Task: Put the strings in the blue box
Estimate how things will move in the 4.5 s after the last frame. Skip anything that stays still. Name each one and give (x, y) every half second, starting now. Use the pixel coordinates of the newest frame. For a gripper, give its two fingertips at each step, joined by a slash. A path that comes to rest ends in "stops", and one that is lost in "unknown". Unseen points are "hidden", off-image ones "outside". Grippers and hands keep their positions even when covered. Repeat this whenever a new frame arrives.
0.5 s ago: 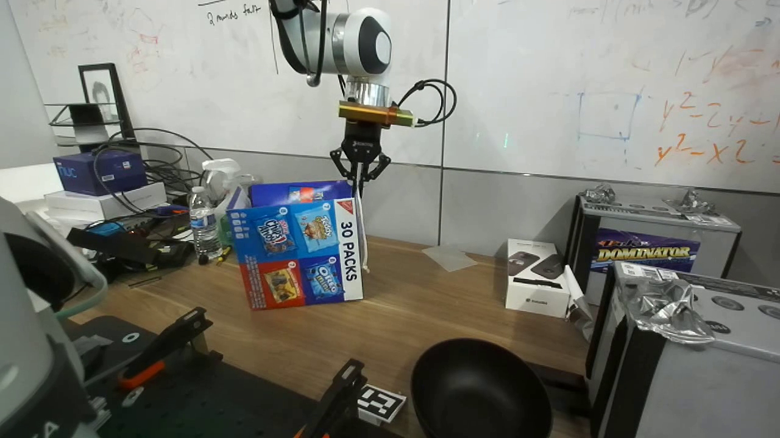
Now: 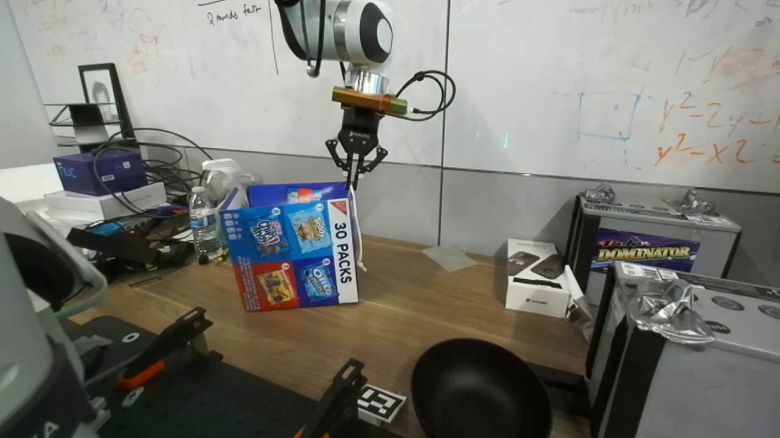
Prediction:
white string: (357, 226) (357, 215) (357, 204) (357, 195) hidden hidden hidden hidden hidden hidden
gripper: (353, 189)/(351, 189) (345, 183)/(343, 183) (321, 176)/(319, 176) (291, 170)/(289, 169) (279, 171)/(277, 171) (318, 164)/(316, 164) (369, 99)/(359, 100) outside/(348, 3) outside outside

